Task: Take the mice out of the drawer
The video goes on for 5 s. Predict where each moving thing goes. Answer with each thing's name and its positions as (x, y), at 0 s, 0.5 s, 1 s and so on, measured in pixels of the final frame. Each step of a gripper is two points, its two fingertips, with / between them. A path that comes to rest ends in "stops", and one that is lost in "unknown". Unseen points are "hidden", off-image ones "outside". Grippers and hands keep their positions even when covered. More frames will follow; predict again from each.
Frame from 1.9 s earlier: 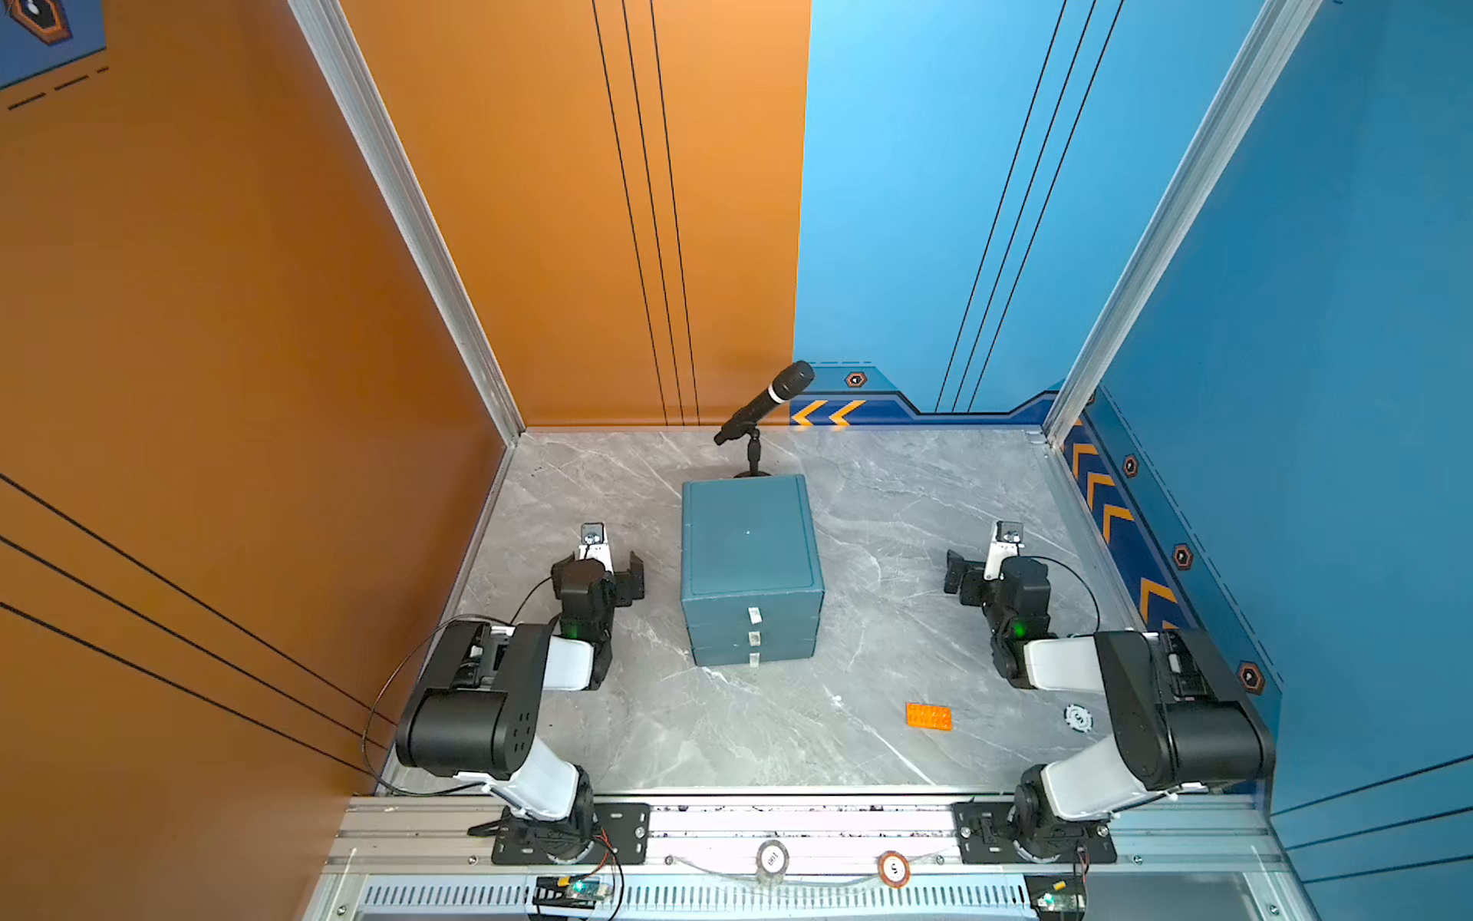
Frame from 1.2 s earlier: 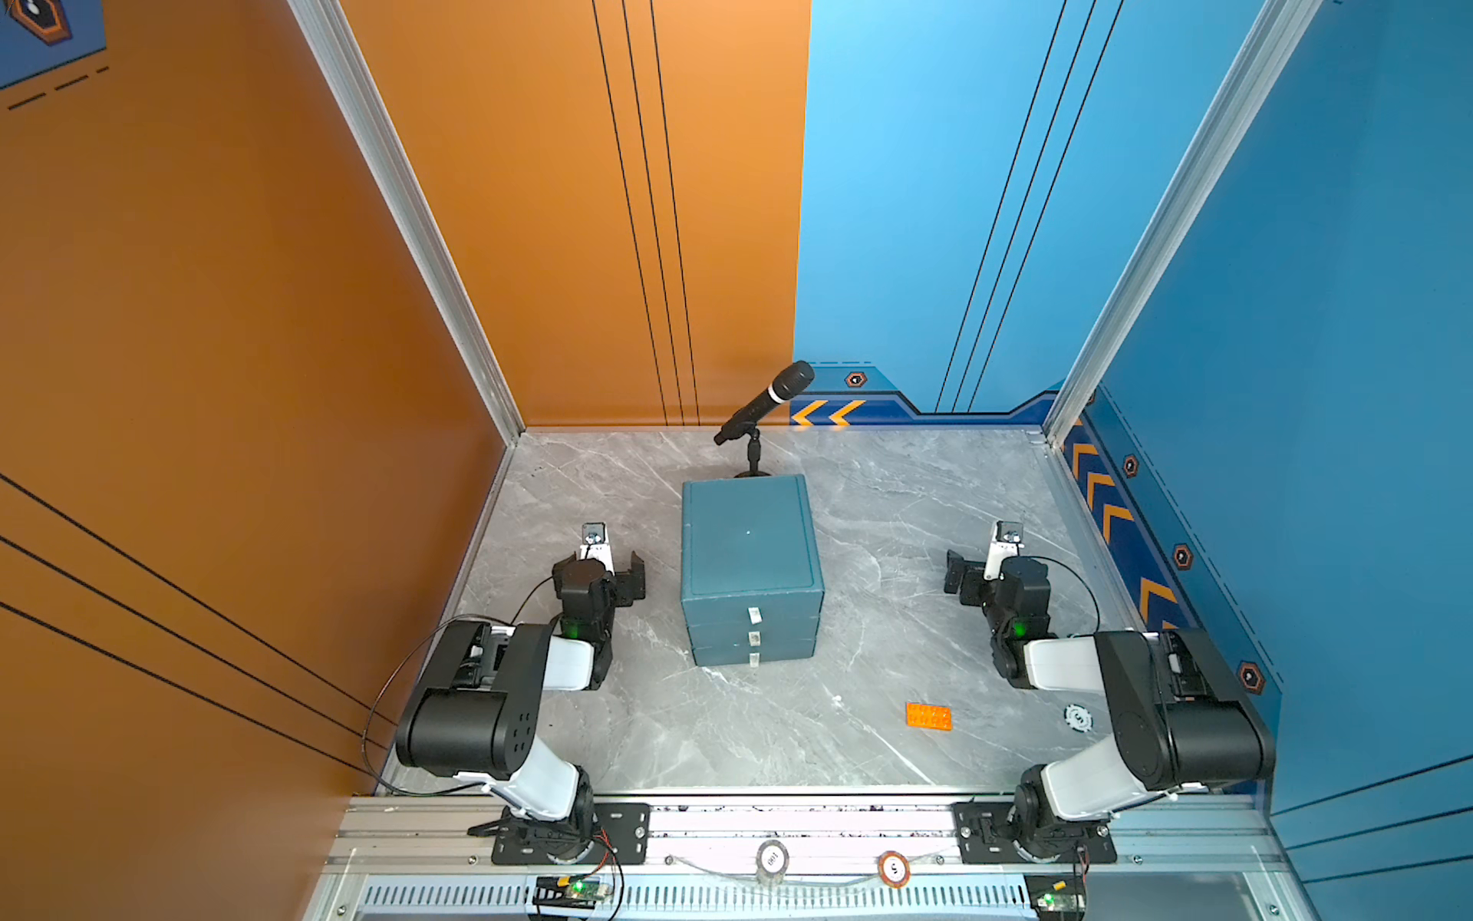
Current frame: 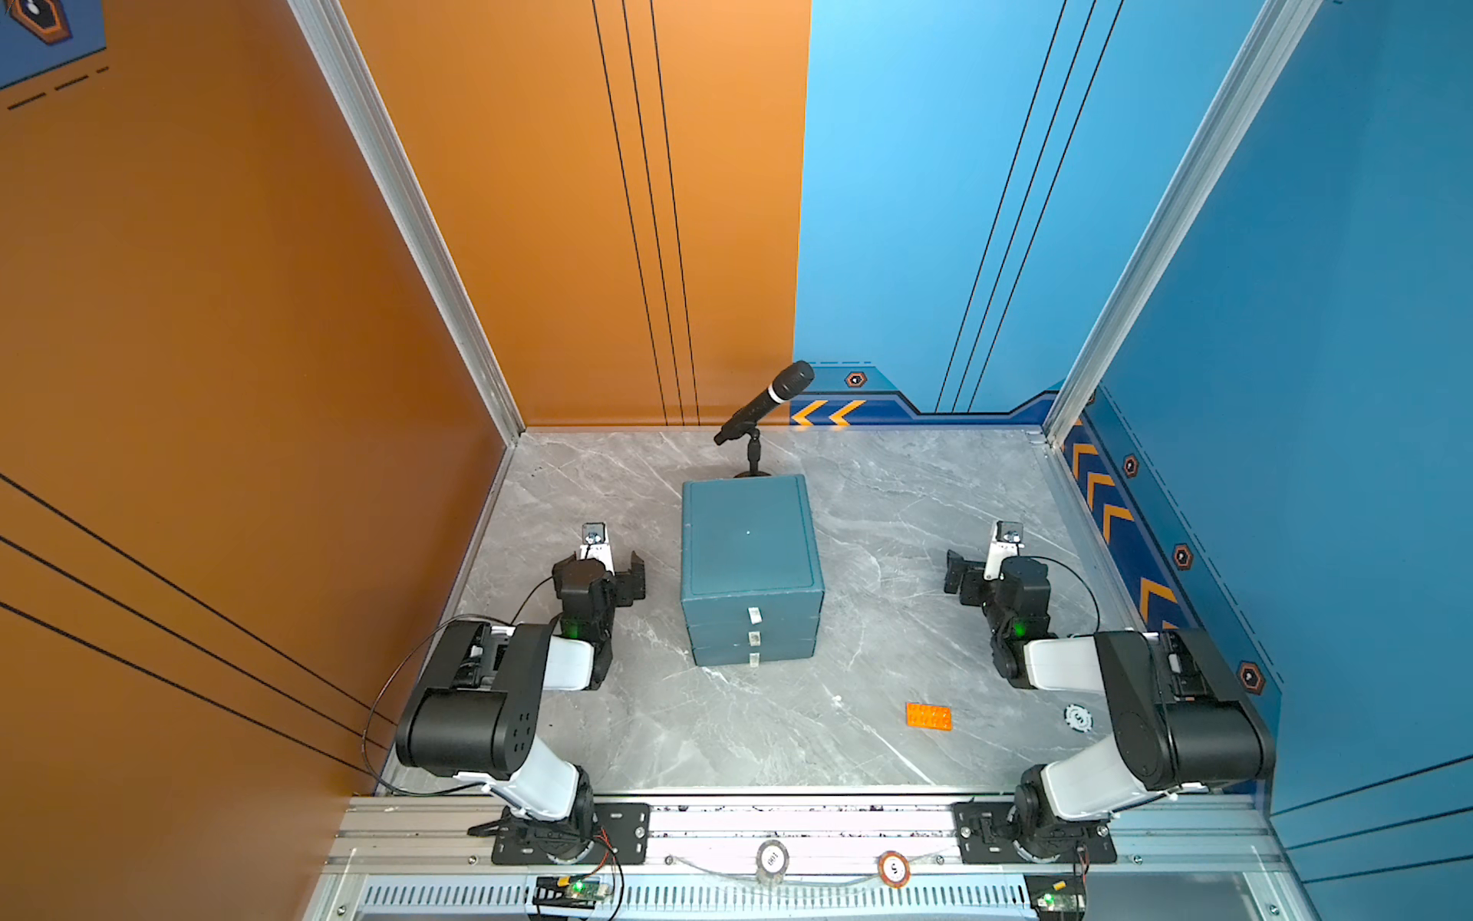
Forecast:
robot's left gripper: (576, 557)/(632, 555) (572, 524)/(633, 518) (656, 566)/(708, 555) (721, 589)/(777, 588) (650, 491)/(705, 482) (694, 499)/(740, 496) (703, 518)/(750, 521) (687, 564)/(738, 569) (664, 544)/(722, 549) (706, 524)/(765, 546) (696, 501)/(754, 515)
robot's right gripper: (955, 554)/(1012, 560) (975, 488)/(1036, 500) (882, 574)/(926, 591) (865, 578)/(905, 602) (854, 564)/(898, 592) (841, 564)/(883, 596) (811, 567)/(853, 594) (784, 529)/(829, 550) (803, 539)/(849, 555) (798, 576)/(840, 586) (753, 563)/(792, 569)

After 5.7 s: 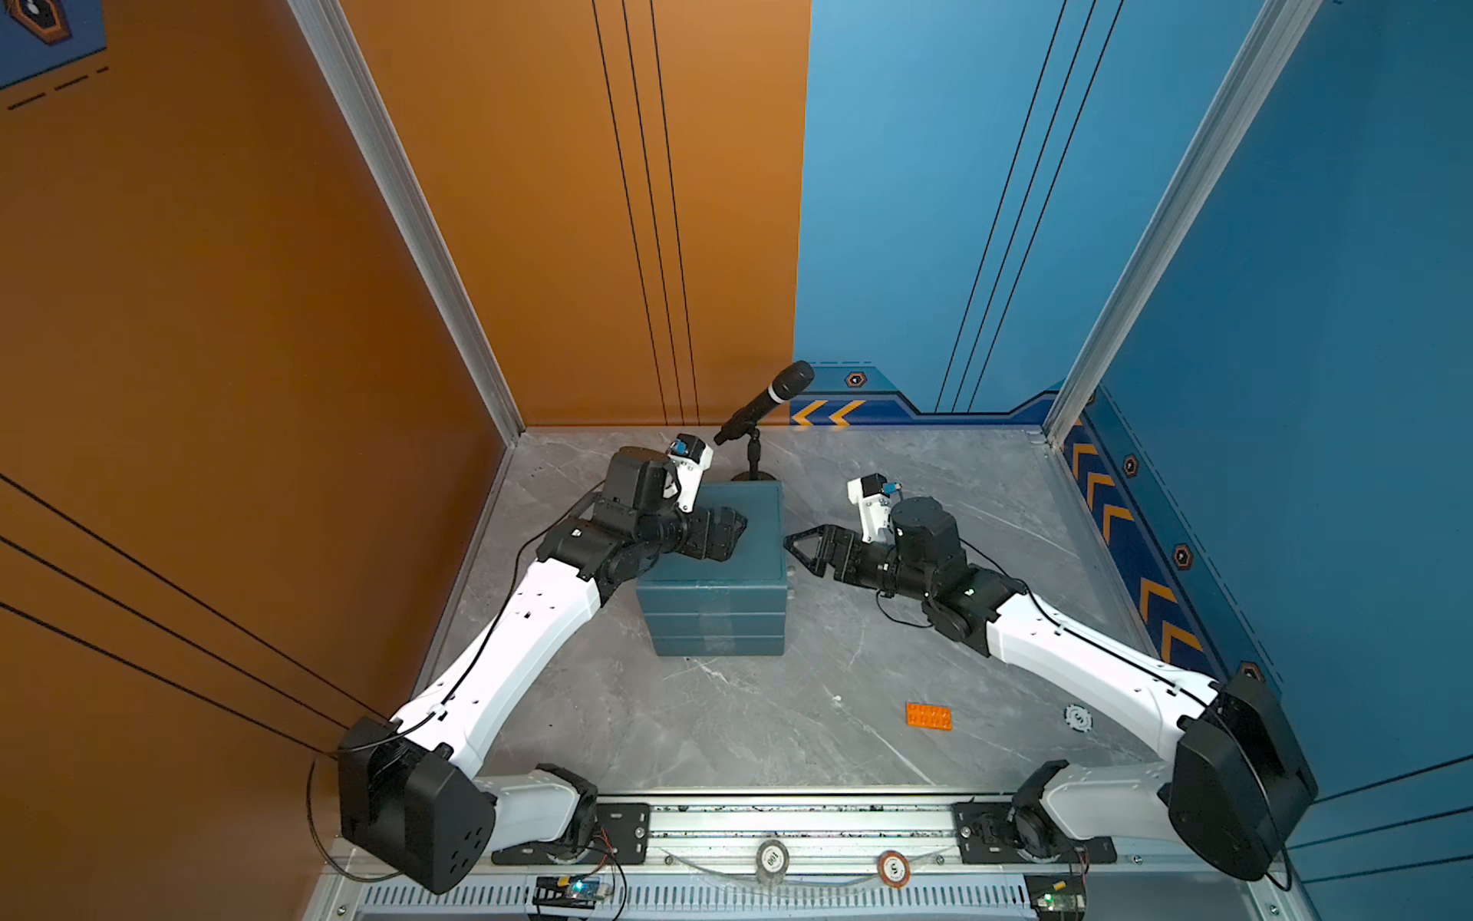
teal drawer with white pull tab: (716, 546) (716, 546) (716, 546) (716, 546) (716, 546) (716, 546) (728, 546) (762, 546) (798, 547) (819, 548) (819, 548)
robot's left gripper: (692, 508)/(745, 523) (706, 515)/(759, 542) stops
robot's right gripper: (787, 541)/(819, 551) (797, 536)/(811, 544) (788, 532)/(794, 537) (785, 532)/(790, 537) (785, 540)/(787, 542) (787, 540)/(788, 541) (796, 538)/(797, 539) (832, 539)/(834, 540) (889, 543)/(890, 543) (908, 541)/(909, 542) (926, 479)/(926, 481)

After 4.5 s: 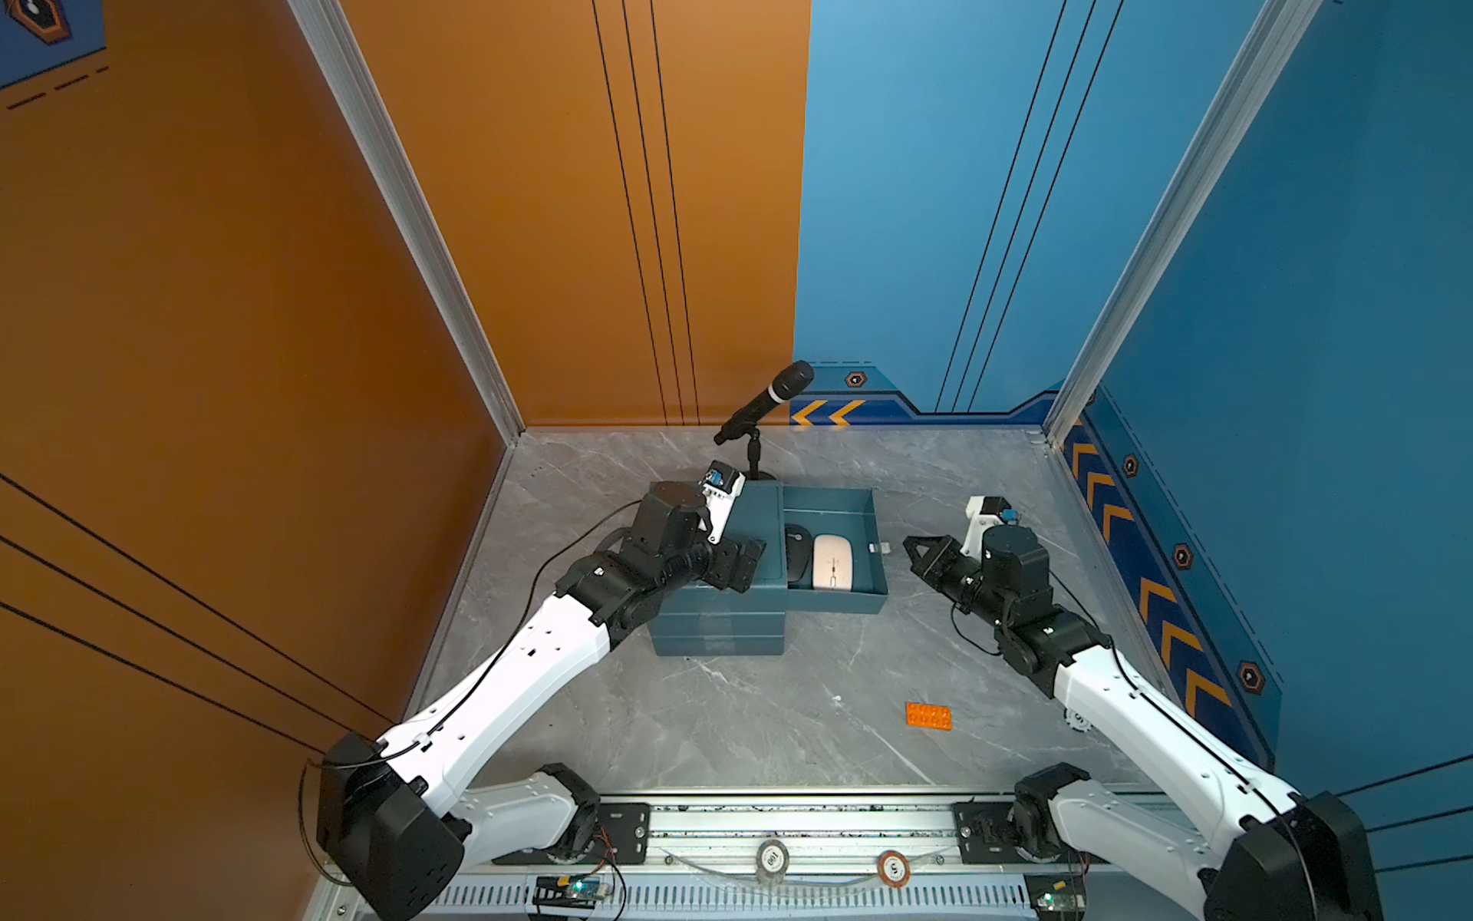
robot's left gripper: (708, 518)/(763, 545) (710, 519)/(765, 547) (718, 522)/(772, 554) (720, 524)/(774, 557) (721, 524)/(775, 558) (724, 526)/(778, 562) (723, 526)/(777, 562) (721, 526)/(775, 563) (669, 505)/(730, 530) (655, 500)/(716, 517) (654, 499)/(714, 517)
robot's right gripper: (908, 541)/(909, 542) (926, 479)/(926, 481) (913, 489)/(913, 491) (904, 490)/(904, 492) (897, 480)/(896, 481) (894, 469)/(893, 470) (891, 472)/(891, 473) (894, 475)/(891, 489) (874, 494)/(898, 509) (813, 524)/(846, 525) (800, 541)/(834, 538)

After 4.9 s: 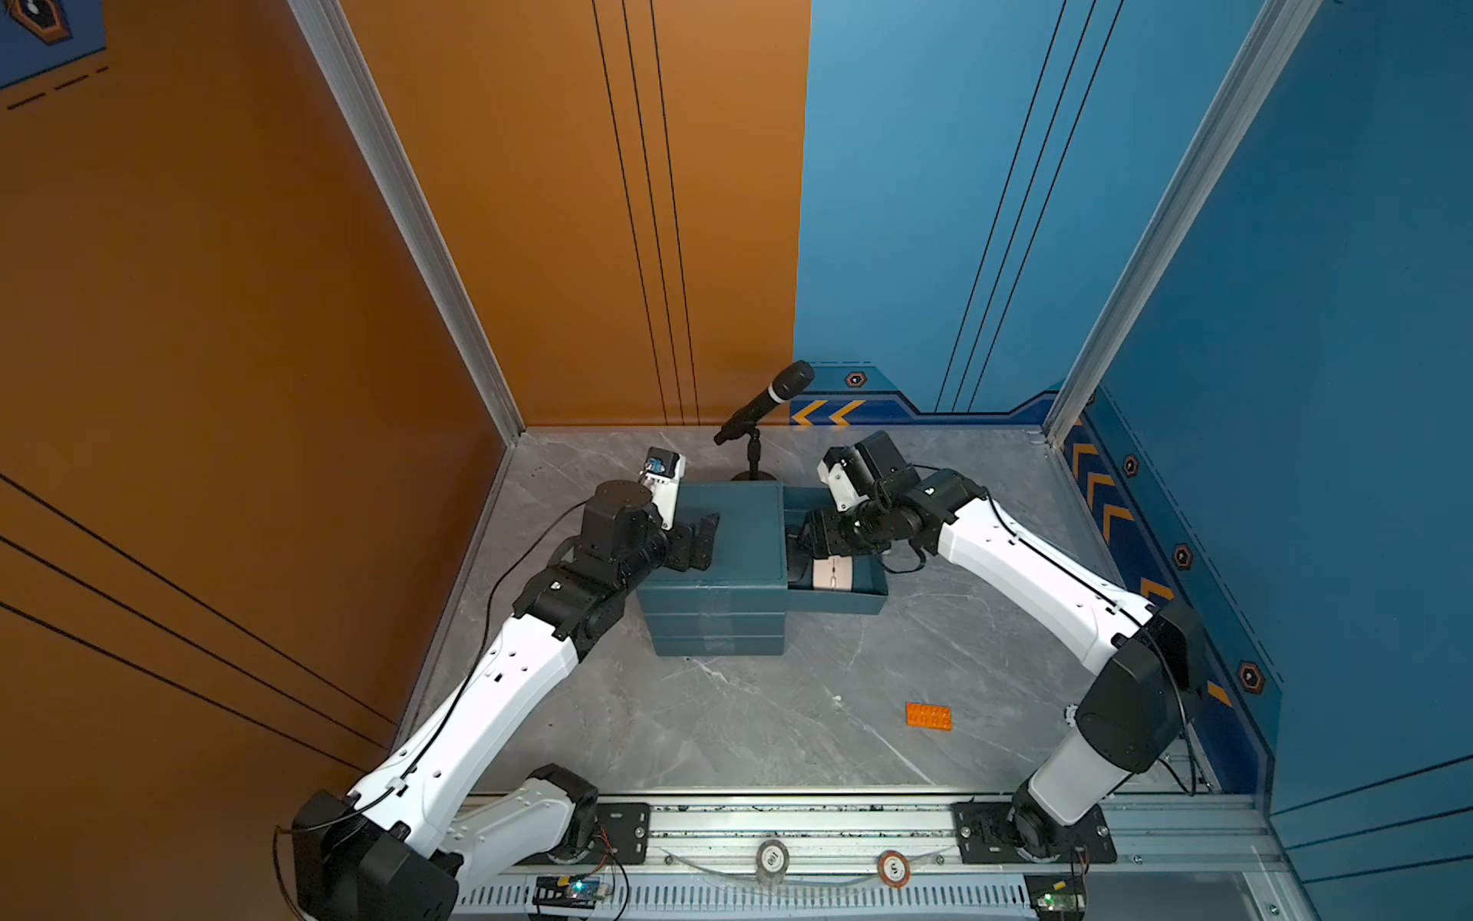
robot's left gripper: (655, 500)/(715, 517) (651, 499)/(711, 515) (650, 497)/(710, 513) (649, 496)/(710, 513) (645, 494)/(707, 511) (639, 493)/(702, 510) (689, 482)/(731, 497) (713, 486)/(740, 501) (706, 487)/(737, 499) stops
robot's right gripper: (801, 543)/(835, 540) (797, 538)/(832, 534) (808, 536)/(847, 533) (821, 552)/(864, 544) (819, 571)/(856, 539) (816, 537)/(858, 506) (813, 534)/(860, 518) (815, 546)/(860, 537) (817, 562)/(861, 558) (813, 582)/(855, 575) (813, 577)/(846, 570)

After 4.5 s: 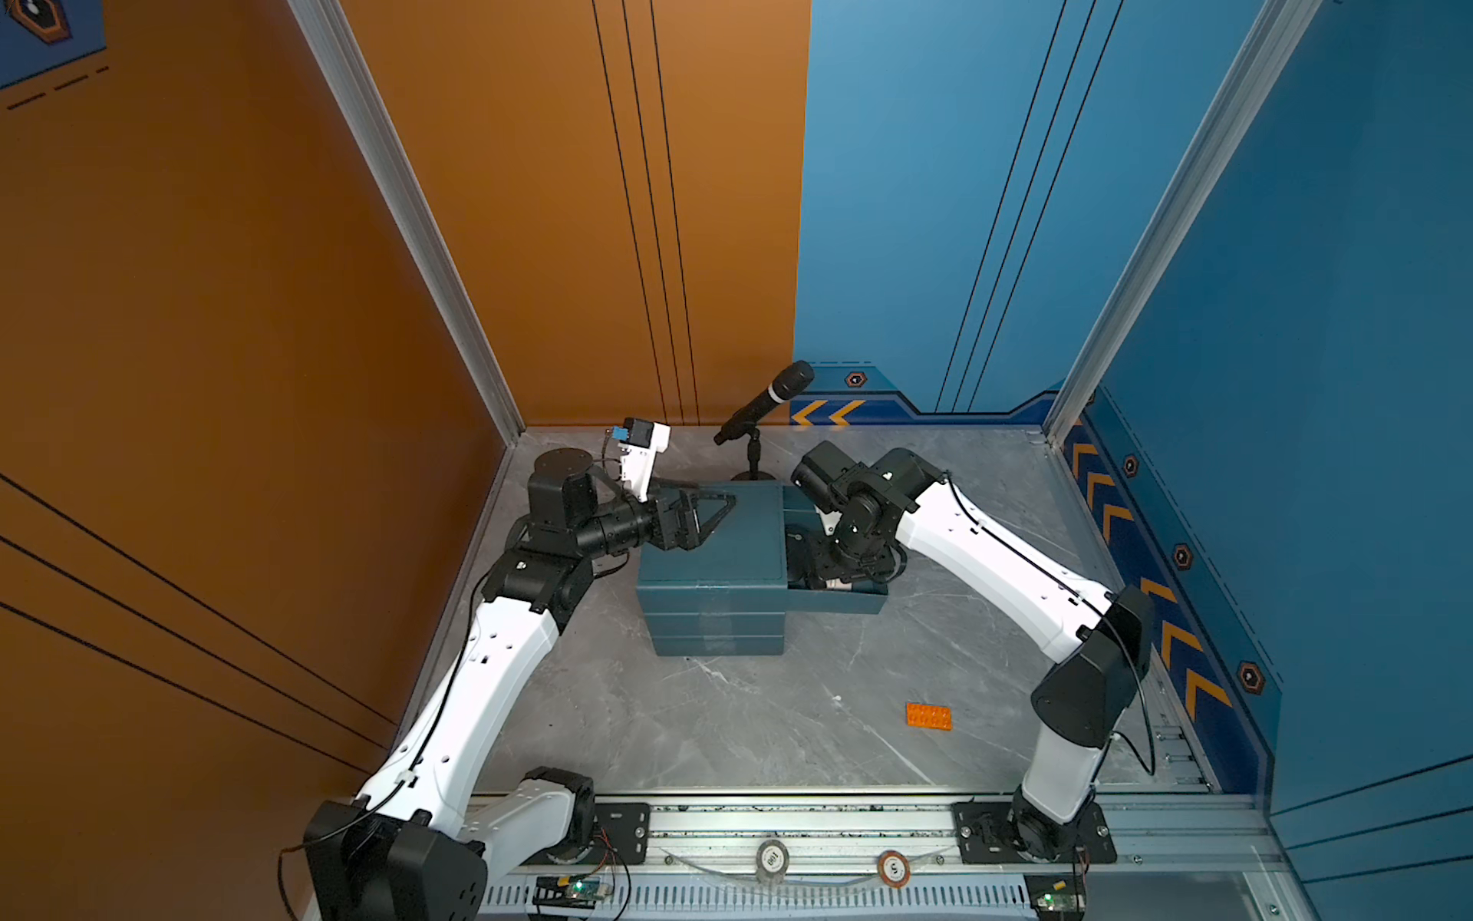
pale pink computer mouse: (833, 562) (825, 554) (816, 546) (813, 543) (817, 541) (817, 541) (854, 493) (964, 562) (957, 610) (949, 635) (946, 652)
robot's right gripper: (813, 582)/(855, 575) (813, 577)/(846, 570) (797, 537)/(829, 531) (798, 527)/(838, 523) (801, 537)/(840, 534) (800, 536)/(830, 534) (842, 488)/(874, 488) (950, 553)/(982, 555) (943, 608)/(972, 611) (934, 633)/(963, 635) (931, 653)/(963, 655)

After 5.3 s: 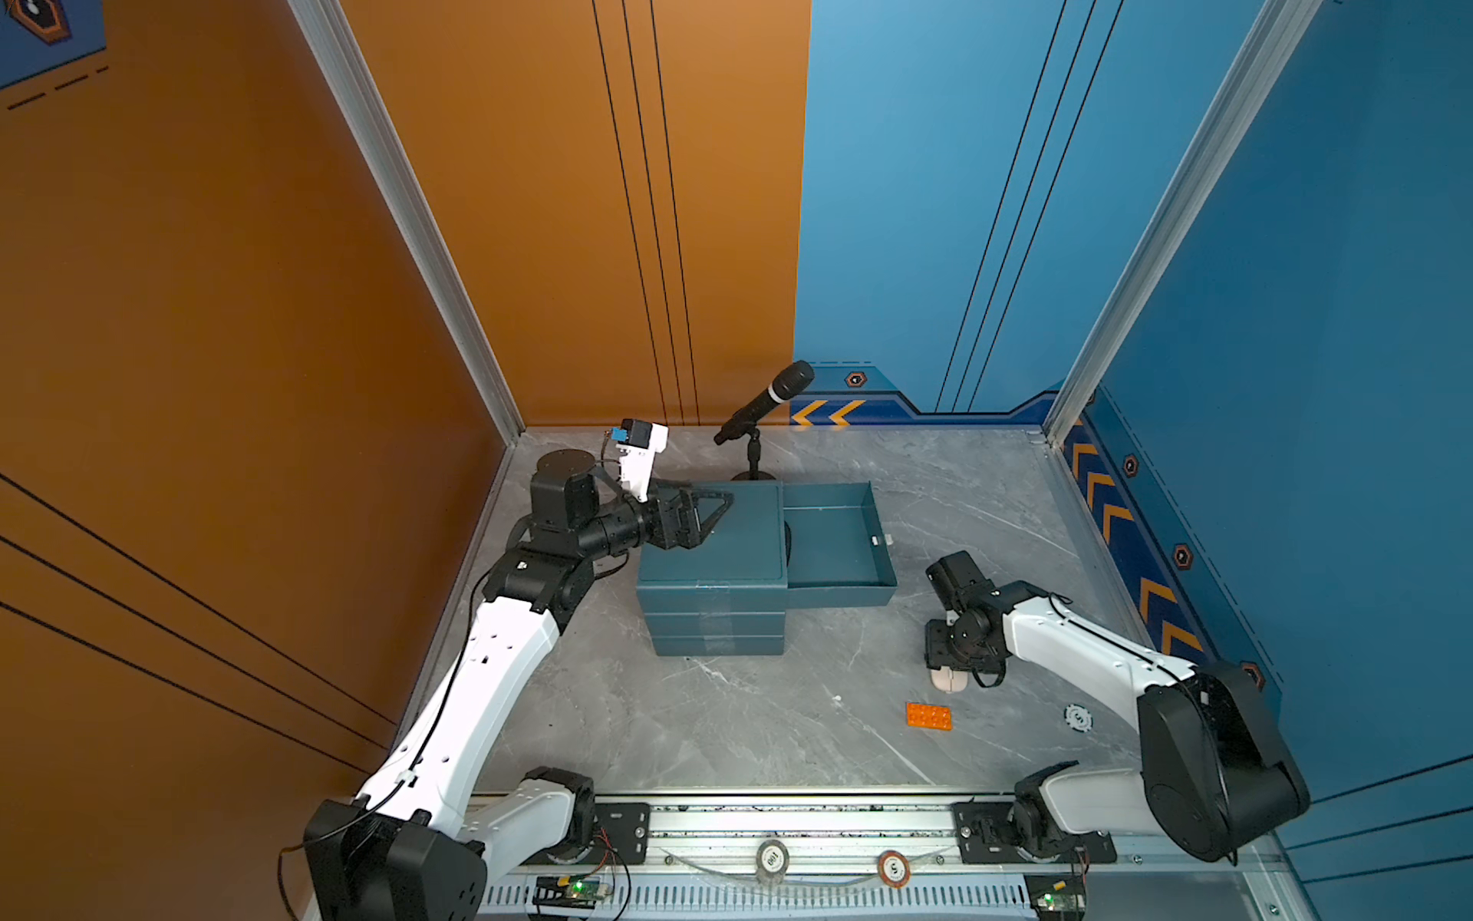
robot's right gripper: (933, 657)/(969, 660) (933, 520)/(971, 530) (813, 496)/(843, 505) (826, 513)/(857, 523) (855, 504)/(889, 513) (851, 500)/(885, 505) (819, 509)/(852, 515) (844, 512)/(877, 520) (860, 513)/(893, 522) (803, 512)/(839, 513) (789, 524)/(826, 523)

